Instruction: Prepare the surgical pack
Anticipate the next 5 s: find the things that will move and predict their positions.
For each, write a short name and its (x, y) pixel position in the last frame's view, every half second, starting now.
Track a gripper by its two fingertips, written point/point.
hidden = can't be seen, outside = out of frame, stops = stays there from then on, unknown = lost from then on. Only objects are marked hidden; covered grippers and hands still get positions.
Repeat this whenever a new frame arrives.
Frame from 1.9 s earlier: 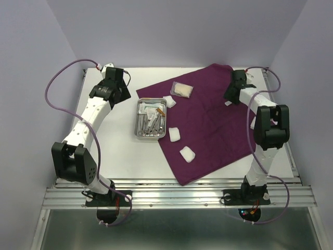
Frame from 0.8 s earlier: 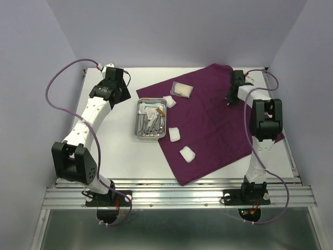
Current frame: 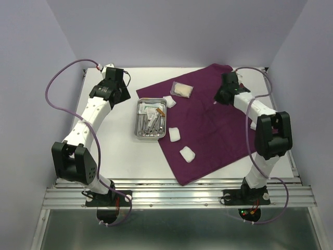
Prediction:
small white strip packet: (216, 101) (170, 108) (159, 110) stops
left gripper: (130, 97)/(124, 86) (129, 100)/(124, 89) (130, 102)/(125, 90) (132, 102)/(127, 91) (134, 104)/(129, 93) (135, 106)/(130, 94) stops
right gripper: (214, 99)/(216, 101) (169, 106)/(172, 107) (187, 107)/(193, 111) (238, 109)/(248, 118) (251, 113)/(260, 123) (255, 118)/(261, 128) (256, 121)/(260, 129) (256, 121)/(259, 129) (256, 121)/(259, 129) (256, 122)/(258, 130) (254, 124)/(256, 126)

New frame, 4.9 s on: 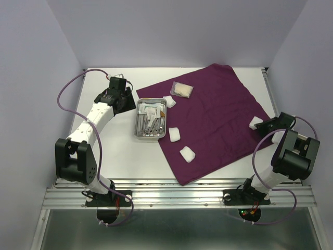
white gauze pad: (256, 123) (253, 117) (217, 111) (196, 116) (195, 119) (195, 120) (196, 120) (190, 115) (165, 108) (145, 119) (141, 124)
left gripper: (136, 108)/(131, 95) (136, 107)/(132, 94) (139, 103)/(135, 90) (148, 102)/(145, 91) (170, 107)/(168, 95) (171, 107)/(170, 95) (173, 107)/(171, 95) (170, 104)/(167, 92) (147, 90)/(141, 76) (136, 85)/(128, 71) (134, 88)/(127, 74)
right gripper: (254, 125)/(256, 127) (252, 118)/(254, 121) (217, 112)/(218, 114) (197, 116)/(199, 118) (194, 120)/(197, 123) (193, 120)/(198, 126) (195, 121)/(197, 123) (190, 116)/(192, 118) (166, 108)/(167, 110) (146, 119)/(147, 120) (141, 125)/(143, 126)

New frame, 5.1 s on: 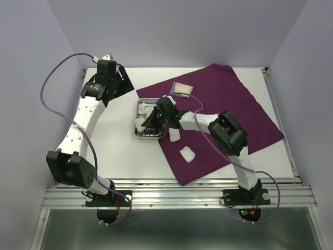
white gauze pad: (174, 134) (174, 134) (174, 134) (174, 134) (174, 134) (174, 134) (175, 134) (173, 130) (156, 119) (141, 122) (141, 124)
left gripper: (134, 89)/(127, 75) (135, 90)/(127, 76) (136, 91)/(129, 77) (137, 117)/(135, 112) (147, 130)/(145, 127) (149, 131)/(148, 129) (149, 125)/(148, 122) (143, 105)/(142, 103) (129, 102)/(128, 99) (118, 99)/(116, 97) (118, 101)/(117, 98)
right gripper: (141, 126)/(143, 127) (142, 126)/(145, 128) (144, 123)/(152, 126) (167, 116)/(175, 121) (182, 122)/(190, 126) (174, 131)/(182, 133) (176, 133)/(178, 134) (175, 129)/(177, 130) (158, 117)/(160, 119) (142, 121)/(144, 122) (143, 123)/(145, 124)

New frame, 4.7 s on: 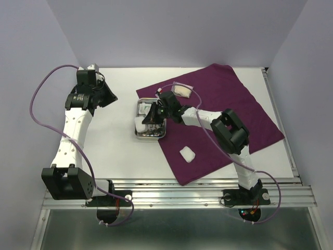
left gripper: (118, 99)/(116, 97) (119, 101)/(118, 99) (120, 102)/(118, 99) (121, 104)/(120, 102) (133, 114)/(132, 112) (144, 123)/(143, 121) (145, 122)/(144, 119) (146, 115)/(145, 113) (145, 111)/(144, 108) (143, 107)/(143, 104) (143, 107)/(143, 104)
right gripper: (142, 122)/(144, 124) (144, 124)/(146, 125) (144, 122)/(149, 124) (147, 121)/(151, 123) (147, 124)/(150, 125) (145, 127)/(148, 128) (149, 124)/(152, 125) (156, 112)/(162, 114) (169, 124)/(177, 125) (186, 150)/(194, 150) (189, 156)/(192, 156)

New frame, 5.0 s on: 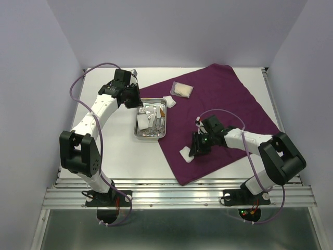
white gauze pad: (187, 154) (184, 130) (177, 108) (169, 98) (168, 99) (169, 100) stops
right gripper: (189, 156)/(192, 156) (186, 131)/(189, 132) (180, 108)/(182, 109) (172, 98)/(174, 100) (170, 99)/(172, 100) (171, 99)/(174, 101) (170, 98)/(175, 101) (170, 98)/(176, 101) (170, 99)/(176, 102) (171, 101)/(174, 103) (172, 103)/(175, 104)

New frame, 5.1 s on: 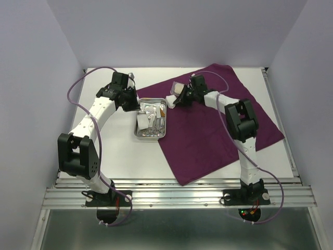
white gauze pad: (171, 102) (166, 96) (155, 99) (145, 105) stops
white gauze pad: (171, 102) (166, 97) (155, 100) (146, 105) hidden hidden hidden hidden hidden hidden hidden
clear bag of cream gloves: (182, 90) (182, 90) (182, 90) (182, 90) (182, 90) (182, 90) (182, 90) (182, 90) (184, 92) (188, 104) (192, 117)
left gripper: (140, 110)/(140, 107) (135, 107)/(134, 104) (130, 105)/(129, 103) (127, 106)/(126, 103) (127, 108)/(126, 105) (132, 111)/(132, 107) (131, 109)/(130, 105) (129, 107)/(128, 105) (128, 110)/(127, 107) (129, 111)/(128, 108) (130, 113)/(129, 109)
right gripper: (173, 103)/(175, 104) (168, 98)/(170, 99) (157, 101)/(159, 102) (147, 106)/(149, 108) (145, 106)/(152, 109) (146, 99)/(156, 103) (171, 92)/(182, 98) (190, 90)/(198, 96) (190, 96)/(193, 97) (194, 103)/(199, 105) (198, 110)/(206, 113)

